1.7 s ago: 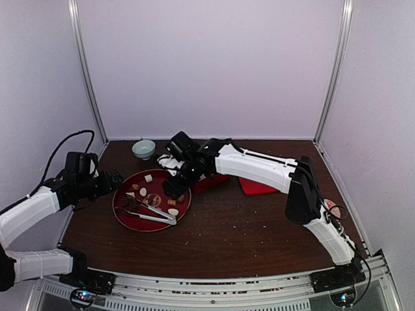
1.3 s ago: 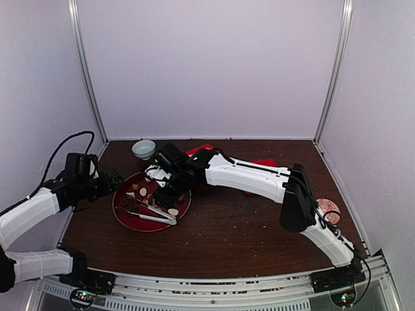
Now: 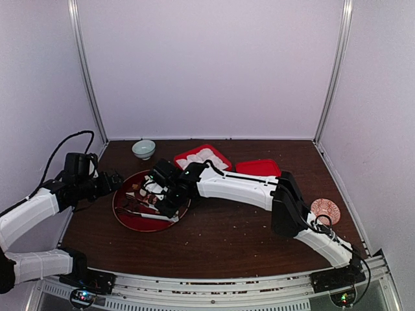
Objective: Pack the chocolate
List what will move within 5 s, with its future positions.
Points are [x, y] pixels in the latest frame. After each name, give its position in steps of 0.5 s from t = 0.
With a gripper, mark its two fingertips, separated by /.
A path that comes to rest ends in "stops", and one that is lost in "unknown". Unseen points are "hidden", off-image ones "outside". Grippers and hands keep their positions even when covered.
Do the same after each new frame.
white-handled metal tongs: [149, 209] [147, 204] [144, 197] [170, 131] [176, 118] [184, 105] [175, 112] [177, 117] [180, 121] [181, 130] [186, 143]
robot's left gripper: [103, 189]/[123, 179] [103, 189]/[122, 179] [95, 176]/[114, 166] [104, 162]/[118, 155] [151, 141]/[161, 138] [175, 130]/[185, 126] [182, 125]/[190, 123] [187, 127]/[191, 126] [187, 132]/[191, 132] [183, 141]/[188, 143] [187, 154]/[192, 157]
robot's right gripper: [163, 210]/[166, 207] [165, 209]/[165, 209] [166, 201]/[167, 201] [184, 149]/[184, 149] [182, 140]/[182, 140] [188, 130]/[188, 130] [182, 139]/[182, 139] [183, 142]/[183, 142] [190, 141]/[198, 142] [203, 127]/[217, 132] [190, 139]/[205, 144]

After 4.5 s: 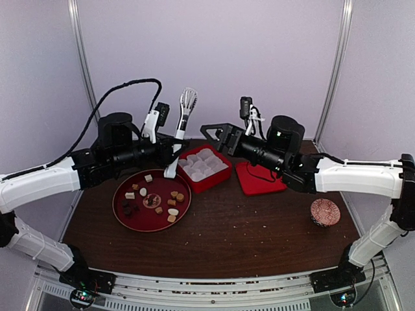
white-handled metal tongs: [182, 131] [187, 144] [190, 148] [194, 151] [204, 154] [206, 149] [209, 145] [211, 147] [212, 150] stops
robot's left gripper: [183, 142]/[188, 144] [187, 154]/[192, 157] [189, 159]/[193, 163] [187, 159]/[194, 165] [181, 158]/[195, 168] [180, 159]/[195, 170] [188, 156]/[201, 165] [192, 162]/[201, 169] [188, 157]/[197, 163] [189, 157]/[198, 164] [192, 159]/[201, 165]
robot's right gripper: [202, 128]/[217, 133] [190, 139]/[204, 144] [192, 139]/[199, 143] [196, 138]/[199, 141] [205, 140]/[208, 143] [210, 134]/[211, 138] [210, 131]/[212, 134] [213, 137]/[214, 139] stops

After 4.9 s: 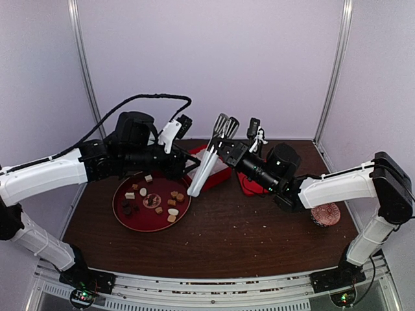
white-handled metal tongs: [213, 153] [213, 150] [208, 149] [204, 152] [204, 180] [210, 198] [213, 201] [215, 201] [217, 201] [218, 197] [218, 196]
robot's left gripper: [190, 157]/[199, 163] [199, 166]/[202, 168] [194, 165]/[194, 165] [187, 167]/[188, 168] [185, 190]/[185, 191] [192, 205]/[192, 205] [192, 200]/[194, 208] [185, 192]/[191, 217] [193, 204]/[195, 230] [197, 207]/[199, 224] [196, 211]/[197, 223]
robot's right gripper: [215, 139]/[216, 141] [214, 138]/[216, 140] [216, 144]/[222, 150] [234, 155]/[246, 159] [251, 181]/[260, 165] [246, 207]/[247, 193] [245, 203]/[245, 203] [250, 209]/[250, 209] [250, 209]/[250, 209] [252, 203]/[252, 203] [252, 201]/[252, 201]

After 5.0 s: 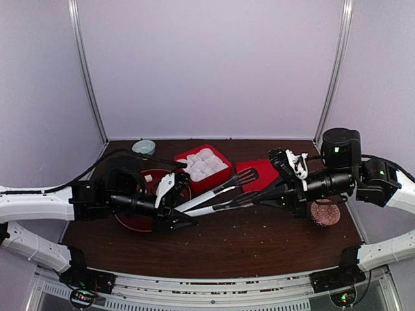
white-handled metal tongs: [218, 196] [219, 197] [215, 192] [172, 178] [128, 200] [121, 206] [120, 209] [120, 212] [122, 208] [132, 174] [150, 153]
dark chocolate cube: hidden hidden hidden hidden [136, 207] [136, 207] [136, 207] [136, 207] [138, 202] [147, 163] [167, 144]
robot's left gripper: [196, 210]/[198, 223] [199, 209]/[200, 220] [194, 205]/[196, 213] [155, 195]/[159, 198] [120, 211]/[126, 212] [114, 217]/[121, 217] [111, 220]/[120, 220] [111, 223]/[120, 223] [113, 221]/[120, 221] [122, 185]/[129, 185] [142, 165]/[148, 165]
robot's right gripper: [252, 201]/[252, 201] [253, 200]/[253, 200] [251, 202]/[253, 183] [254, 173]/[265, 159] [247, 178]/[258, 167] [247, 180]/[258, 170] [247, 181]/[257, 171] [247, 182]/[257, 172] [248, 182]/[258, 172] [254, 167]/[263, 160] [247, 155]/[257, 154]

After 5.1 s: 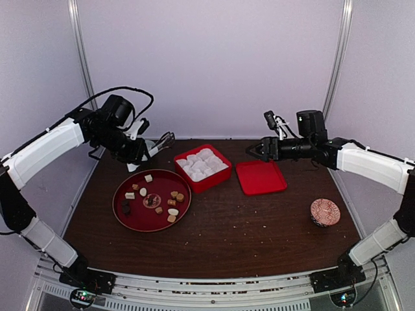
white-handled metal tongs: [153, 150] [162, 152] [167, 153] [173, 141] [185, 151] [194, 158] [198, 162] [201, 165] [188, 154] [148, 169] [121, 191]
dark chocolate cube: [171, 142] [181, 143] [188, 145] [194, 133] [207, 146] [215, 155] [217, 162] [219, 169] stops
robot's left gripper: [144, 161]/[150, 162] [153, 159]/[159, 160] [159, 166]/[164, 166] [161, 151]/[166, 150] [175, 157]/[180, 157] [185, 167]/[190, 167] [189, 172]/[193, 172] [190, 174]/[197, 174] [177, 160]/[184, 160] [136, 179]/[145, 178] [110, 203]/[119, 202]
robot's right gripper: [247, 150]/[256, 150] [247, 141]/[256, 144] [257, 150]/[267, 151] [267, 142]/[279, 147] [272, 143]/[283, 150] [275, 141]/[286, 149] [276, 142]/[287, 150] [278, 142]/[288, 150] [275, 141]/[285, 150] [274, 141]/[284, 149] [273, 145]/[287, 155]

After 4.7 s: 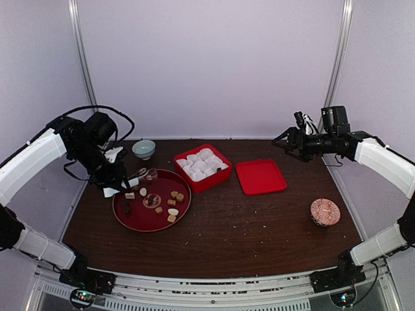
white-handled metal tongs: [132, 182] [114, 196] [110, 199] [113, 204] [112, 199] [123, 155] [163, 156] [191, 159] [193, 161] [193, 165] [193, 166]
dark chocolate piece: [125, 203] [125, 203] [125, 203] [125, 203] [126, 199] [139, 150] [181, 153] [209, 158] [210, 162] [210, 166] [210, 171]
robot's left gripper: [120, 192]/[130, 191] [103, 205]/[112, 203] [99, 208]/[108, 206] [103, 213]/[112, 211] [103, 209]/[111, 207] [112, 166]/[119, 164] [161, 162]/[167, 160] [183, 168]/[189, 166] [184, 170]/[190, 168] [184, 173]/[190, 171] [183, 174]/[190, 172]
robot's right gripper: [273, 143]/[285, 152] [277, 148]/[294, 159] [293, 141]/[308, 156] [295, 142]/[311, 156] [297, 140]/[312, 154] [295, 140]/[311, 154] [295, 138]/[310, 152] [293, 139]/[308, 153] stops

